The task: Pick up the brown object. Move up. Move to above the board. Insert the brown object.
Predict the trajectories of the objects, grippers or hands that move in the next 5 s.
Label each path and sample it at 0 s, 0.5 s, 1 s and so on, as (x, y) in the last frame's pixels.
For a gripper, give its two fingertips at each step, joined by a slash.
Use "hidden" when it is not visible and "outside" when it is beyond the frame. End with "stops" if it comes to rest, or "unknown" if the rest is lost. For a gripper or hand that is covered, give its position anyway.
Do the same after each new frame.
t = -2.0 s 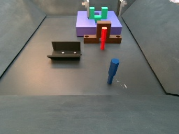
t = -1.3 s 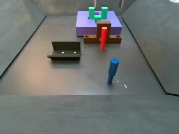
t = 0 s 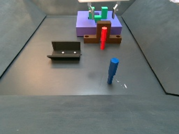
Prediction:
gripper: (93, 18)/(112, 18) (94, 22)/(112, 22) (94, 27)/(112, 26) (97, 29)/(108, 28) (98, 28)/(106, 28) (97, 26)/(105, 26) (99, 26)/(107, 26) (100, 14)/(108, 14) outside outside outside

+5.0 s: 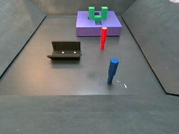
brown T-shaped block: hidden hidden hidden hidden hidden (98, 2) (98, 6) (98, 9) (98, 12) (98, 13) (97, 13)
gripper: outside outside outside outside outside outside outside outside/(98, 0) (98, 2)/(98, 5) (97, 4)/(98, 6) (96, 4)/(96, 6)

